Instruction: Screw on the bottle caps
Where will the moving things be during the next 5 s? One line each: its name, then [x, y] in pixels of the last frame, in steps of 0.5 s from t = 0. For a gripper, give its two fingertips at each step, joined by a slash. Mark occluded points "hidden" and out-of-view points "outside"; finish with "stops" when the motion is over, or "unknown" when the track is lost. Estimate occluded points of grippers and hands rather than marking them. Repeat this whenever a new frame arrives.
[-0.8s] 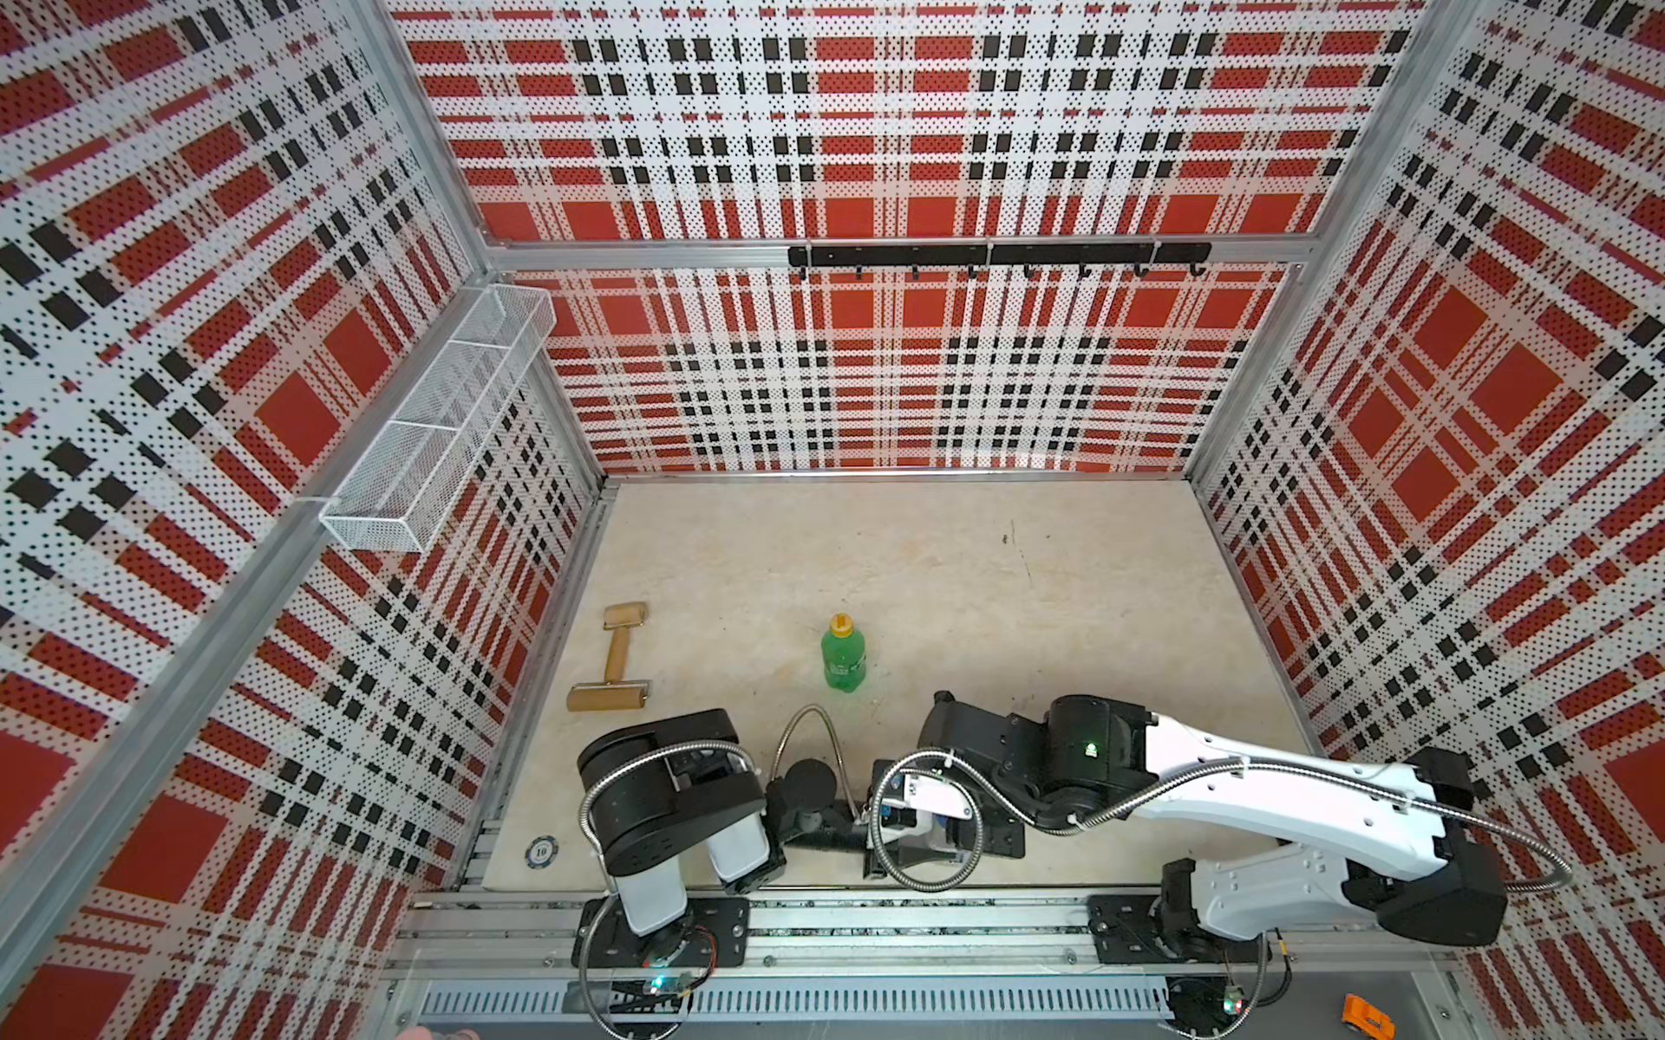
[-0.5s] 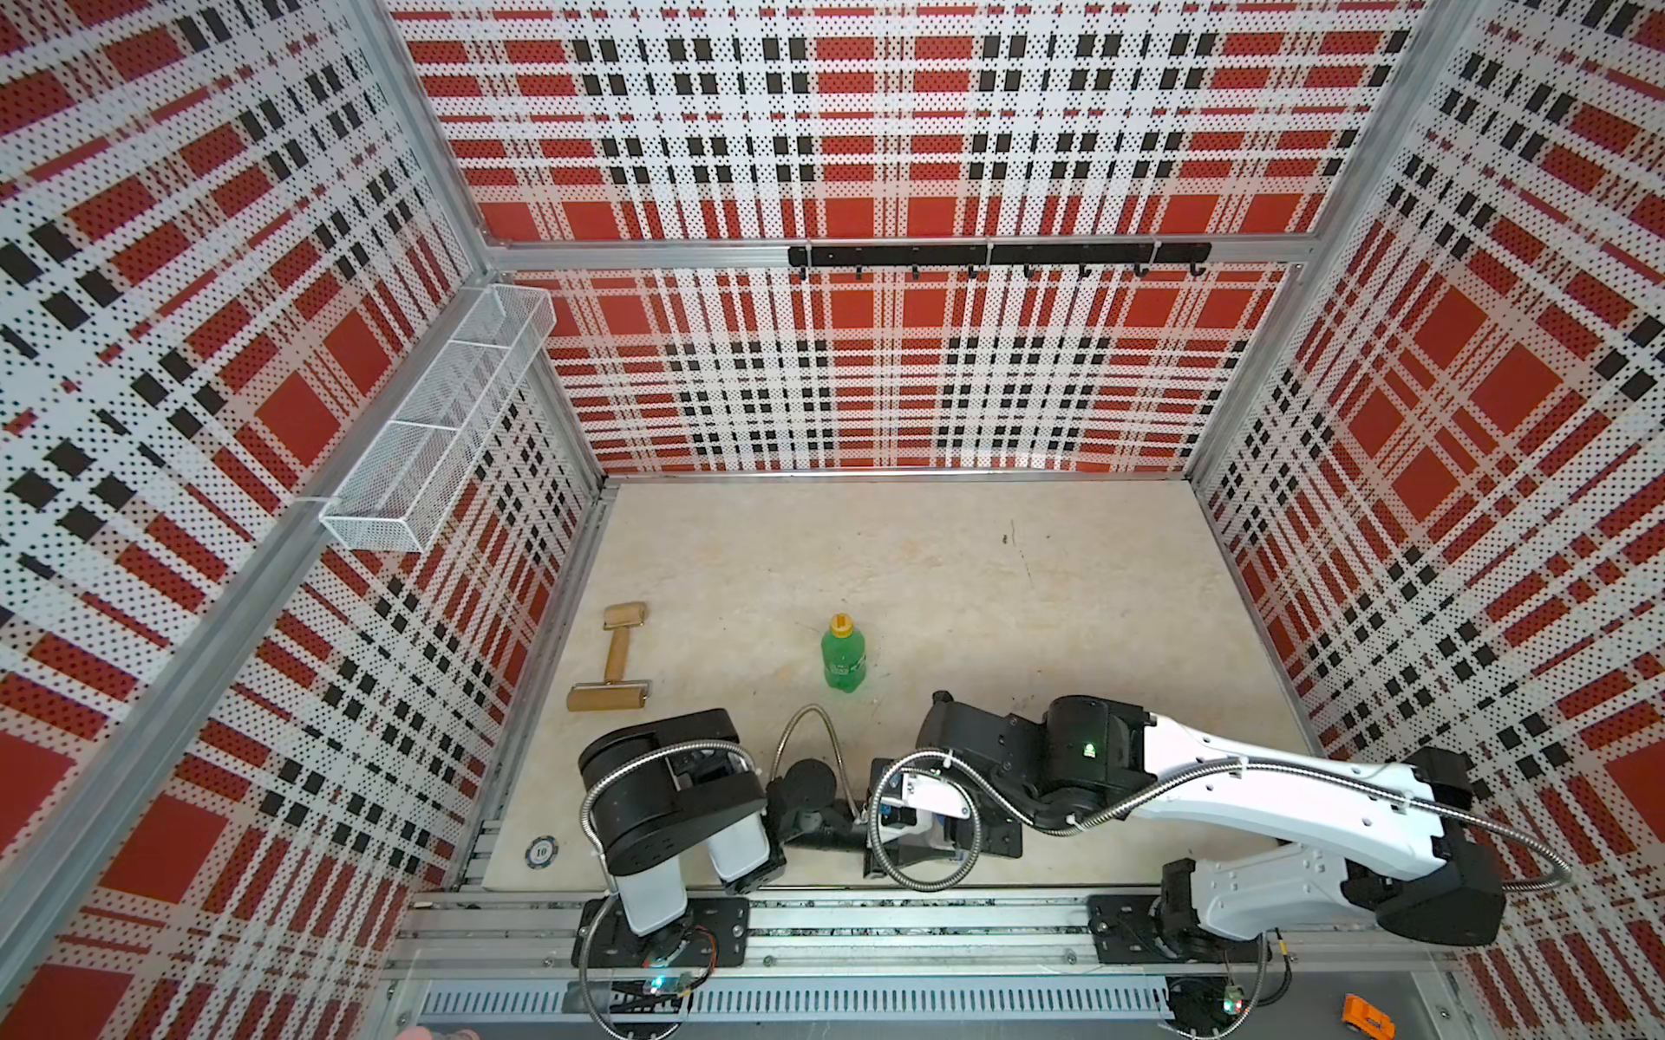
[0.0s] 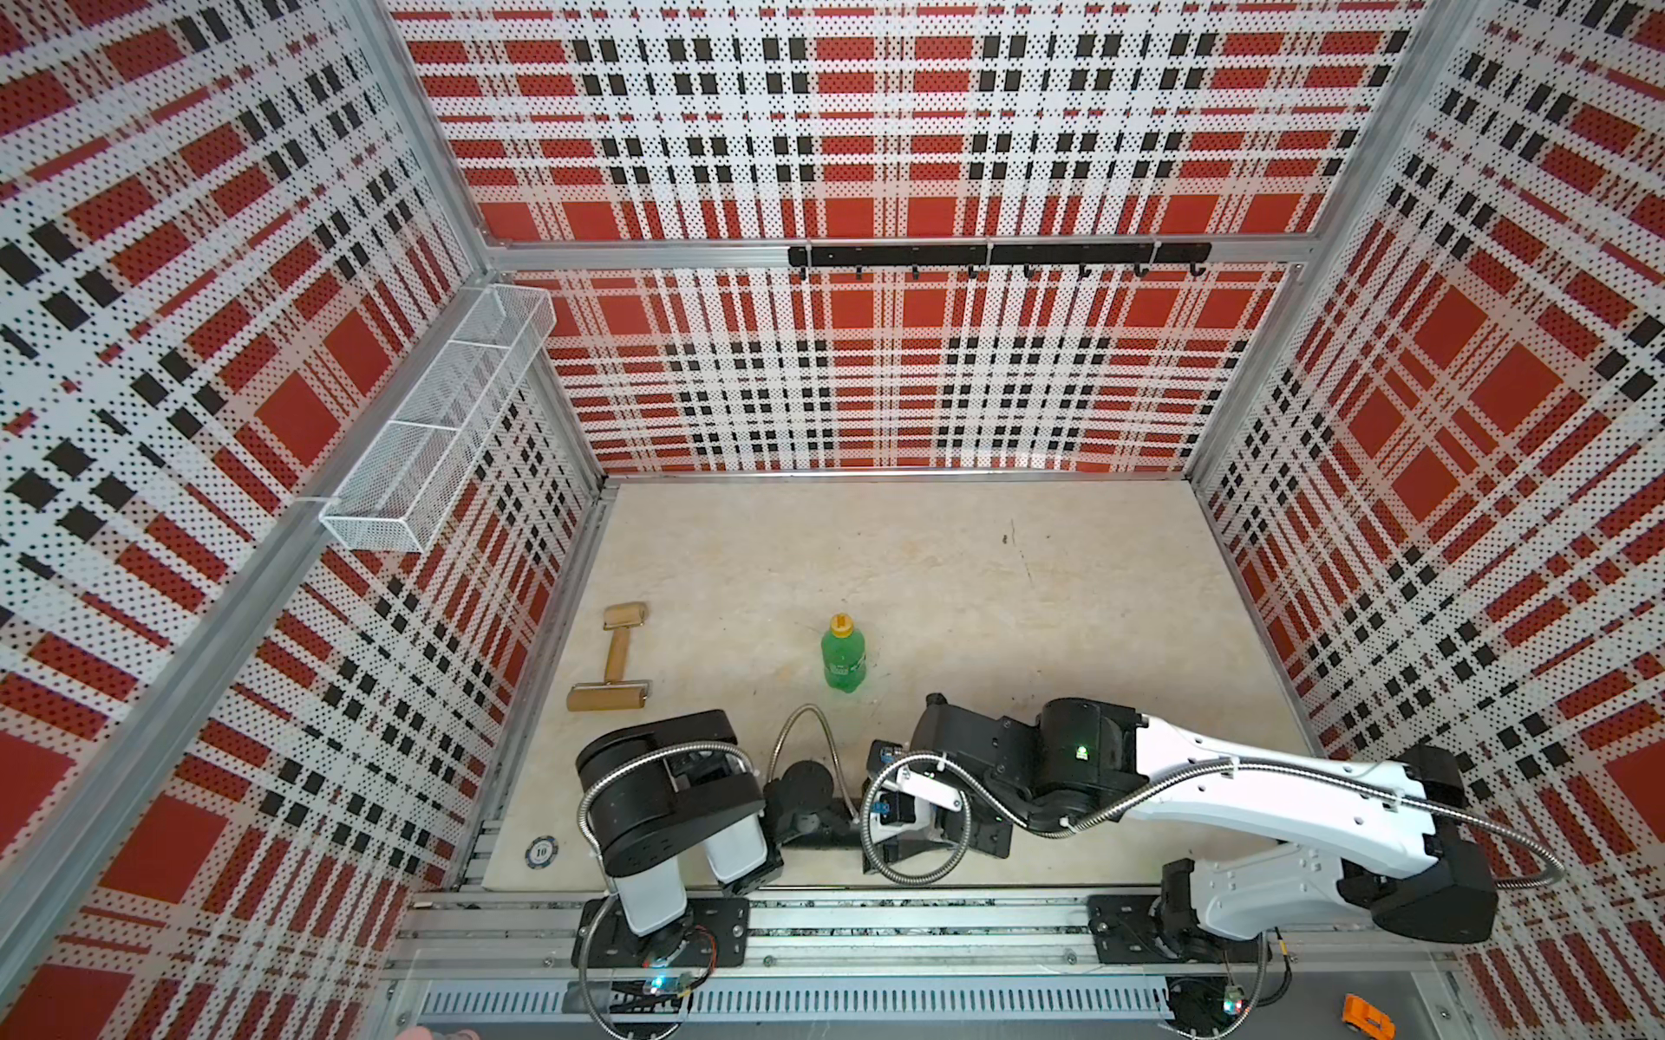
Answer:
robot's left gripper: [948, 807]/[950, 841] [942, 790]/[950, 823] [953, 799]/[959, 834] [949, 828]/[952, 864] [950, 837]/[951, 874] [948, 836]/[949, 873] [941, 811]/[948, 845] [933, 767]/[948, 797] [933, 786]/[943, 819] [939, 817]/[943, 852] [939, 816]/[944, 851]
robot's right gripper: [942, 816]/[948, 787] [942, 790]/[961, 771] [962, 769]/[993, 726] [964, 844]/[968, 789] [969, 860]/[959, 809] [957, 848]/[952, 820] [945, 817]/[952, 788] [939, 777]/[962, 747] [967, 805]/[973, 741] [955, 831]/[946, 780] [948, 831]/[942, 798]

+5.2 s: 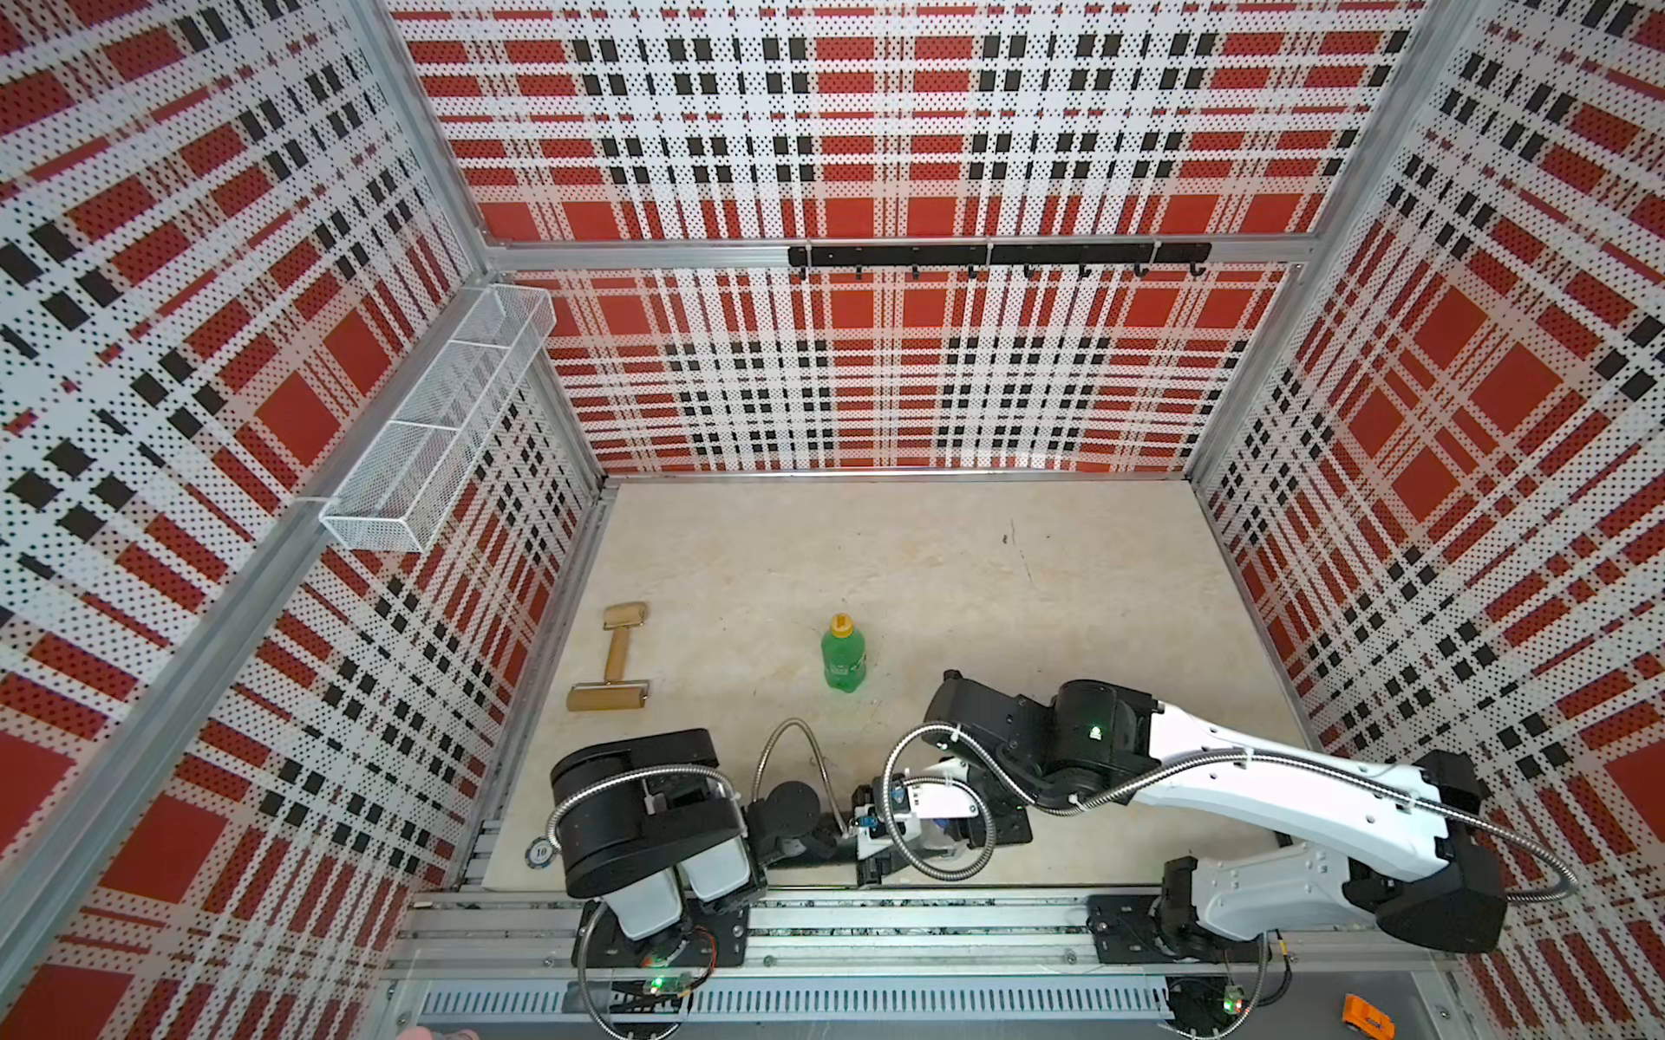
clear bottle with blue cap: [939, 829] [935, 808] [936, 787] [949, 746] [968, 671] stops
robot's left gripper: [939, 815]/[944, 850] [933, 794]/[943, 826] [936, 766]/[951, 799] [924, 745]/[959, 821] [897, 724]/[942, 793] [895, 729]/[937, 796] [895, 729]/[937, 796] [837, 616]/[914, 653] [606, 567]/[679, 543] [640, 624]/[704, 613] [648, 610]/[713, 600]
robot's right gripper: [948, 828]/[942, 796] [938, 802]/[943, 772] [940, 771]/[949, 743] [957, 719]/[969, 695] [968, 656]/[983, 637] [963, 653]/[977, 636] [955, 654]/[984, 621] [1002, 549]/[1072, 513] [1120, 577]/[1195, 588] [1119, 615]/[1189, 628] [1120, 604]/[1188, 617]

